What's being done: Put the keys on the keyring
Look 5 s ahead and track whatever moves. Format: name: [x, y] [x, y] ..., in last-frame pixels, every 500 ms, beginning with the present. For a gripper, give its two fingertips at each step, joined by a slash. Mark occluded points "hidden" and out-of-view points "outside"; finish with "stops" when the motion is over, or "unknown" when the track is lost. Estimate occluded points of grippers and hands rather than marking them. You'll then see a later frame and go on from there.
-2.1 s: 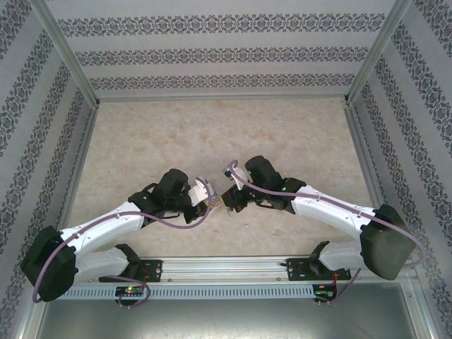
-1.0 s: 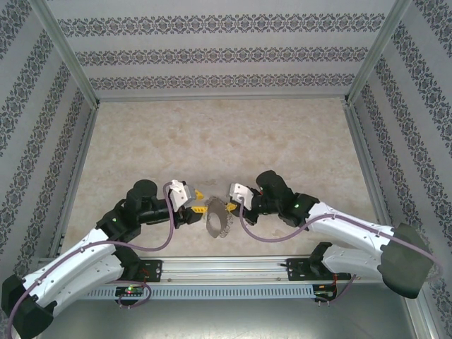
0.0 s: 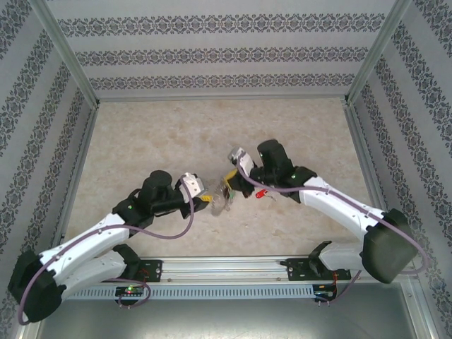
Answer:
metal keyring plate: [220, 198] [207, 206] [211, 209] [219, 211] [229, 213] [231, 214] [229, 215] [227, 211] [225, 206] [223, 206] [220, 207]
key with green tag: [231, 195] [227, 218] [227, 212] hidden hidden hidden hidden hidden [224, 189] [222, 190] [220, 191]
robot's left gripper: [209, 191]/[212, 197] [192, 182]/[196, 187] [200, 194]/[204, 200] [221, 196]/[222, 203] [227, 199]/[227, 207] [229, 196]/[229, 202] [230, 197]/[229, 201] [228, 198]/[228, 198] [220, 190]/[220, 190] [216, 191]/[216, 191] [216, 192]/[216, 192]
robot's right gripper: [225, 182]/[225, 182] [218, 207]/[218, 207] [221, 206]/[221, 206] [231, 207]/[231, 206] [234, 202]/[234, 202] [233, 200]/[233, 200] [232, 199]/[232, 199] [232, 201]/[233, 194] [259, 175]/[267, 173] [268, 189]/[276, 190] [267, 191]/[272, 192]

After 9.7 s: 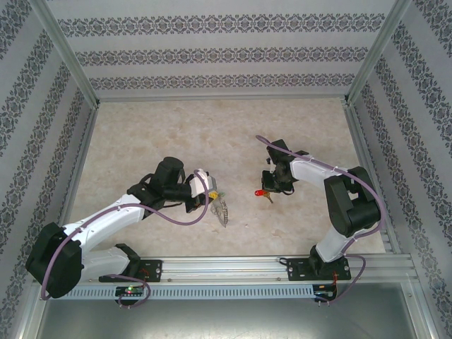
key with solid red tag: [263, 194] [263, 194] [263, 194] [263, 194] [250, 197] [236, 201] [232, 202] [230, 203] [227, 200] [227, 196] [229, 194]
robot's right gripper: [267, 190]/[268, 190] [266, 190]/[269, 190] [267, 189]/[269, 190] [268, 189]/[268, 189] [250, 188]/[250, 187] [237, 200]/[237, 199] [227, 199]/[227, 199] [224, 196]/[224, 195] [224, 193]/[225, 192] [227, 191]/[228, 190] [228, 189]/[228, 189]

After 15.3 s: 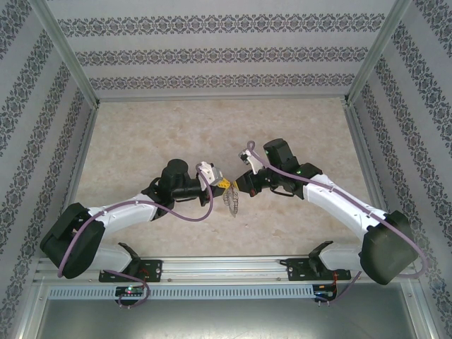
key with solid red tag: hidden hidden [244, 191] [253, 198] [255, 207] [249, 213] [254, 223] stops
robot's left gripper: [230, 185]/[230, 185] [231, 185]/[231, 185] [230, 183]/[232, 190] [225, 178]/[228, 191] [217, 176]/[224, 189] [204, 169]/[216, 181] [186, 171]/[204, 183] [143, 166]/[170, 171] [133, 169]/[159, 171] [142, 161]/[166, 165] [137, 160]/[160, 161]
robot's right gripper: [235, 184]/[236, 184] [233, 182]/[233, 182] [236, 181]/[236, 181] [251, 188]/[251, 188] [255, 198]/[256, 198] [242, 208]/[242, 208] [258, 206]/[266, 206] [297, 170]/[325, 174] [298, 173]/[323, 174] [287, 156]/[311, 153] [293, 154]/[318, 154]

